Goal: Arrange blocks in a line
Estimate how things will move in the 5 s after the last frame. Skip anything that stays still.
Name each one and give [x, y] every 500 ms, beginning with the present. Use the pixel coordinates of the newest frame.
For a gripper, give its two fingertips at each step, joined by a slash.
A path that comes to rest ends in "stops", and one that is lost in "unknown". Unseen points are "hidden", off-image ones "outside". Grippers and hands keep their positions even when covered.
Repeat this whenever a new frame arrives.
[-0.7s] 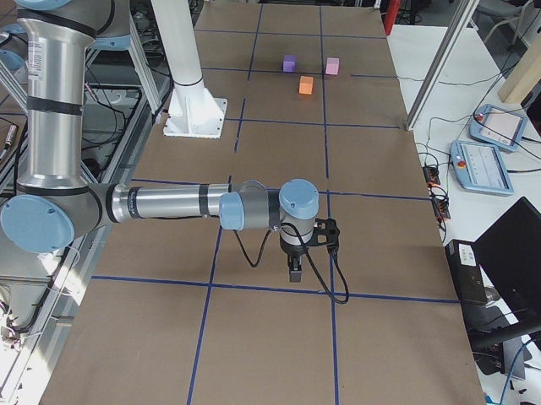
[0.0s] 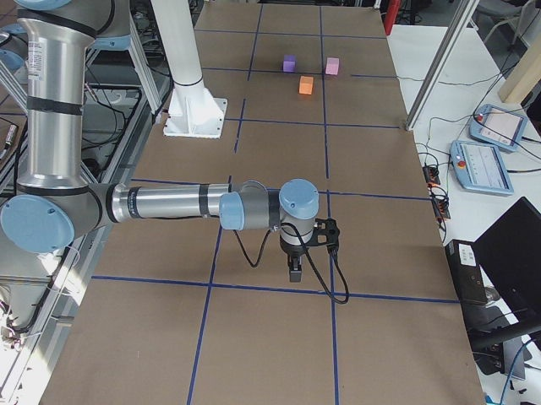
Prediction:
orange block: [306, 85] [306, 85] [306, 85] [306, 85] [306, 85] [306, 85] [310, 75] [315, 64] [313, 63] stops
right gripper: outside outside outside [323, 54]/[323, 48] [315, 71]/[316, 64] [308, 88]/[309, 80] [311, 81]/[312, 73] [316, 68]/[317, 61] [314, 67]/[315, 60] [312, 67]/[313, 61] [315, 61]/[315, 54]

